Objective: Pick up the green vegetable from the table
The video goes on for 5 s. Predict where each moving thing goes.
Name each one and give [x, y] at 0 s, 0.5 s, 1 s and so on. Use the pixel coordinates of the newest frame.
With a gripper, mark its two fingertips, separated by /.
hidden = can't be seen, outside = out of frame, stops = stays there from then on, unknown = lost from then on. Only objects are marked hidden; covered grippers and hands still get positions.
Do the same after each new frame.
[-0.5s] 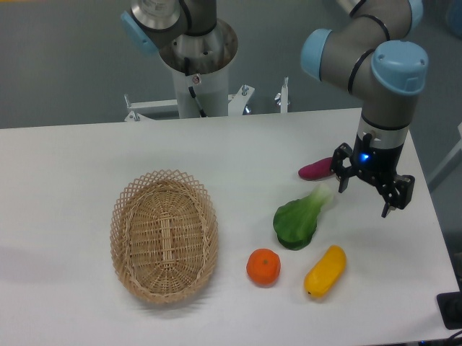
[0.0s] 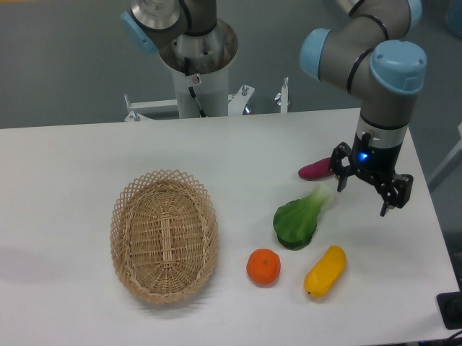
green bok choy: [300, 219] [300, 219] [300, 219] [300, 219] [300, 219] [300, 219] [302, 221] [302, 222] [307, 222] [313, 222] [317, 222]
gripper: [382, 213]/[343, 191] [372, 211]/[332, 191] [344, 224]/[306, 207] [344, 205]/[312, 185] [333, 204]/[303, 184] [333, 209]/[303, 189] [324, 205]/[314, 198] [324, 204]/[316, 199] [330, 200]/[323, 196] [341, 197]/[334, 193] [333, 206]/[325, 203]

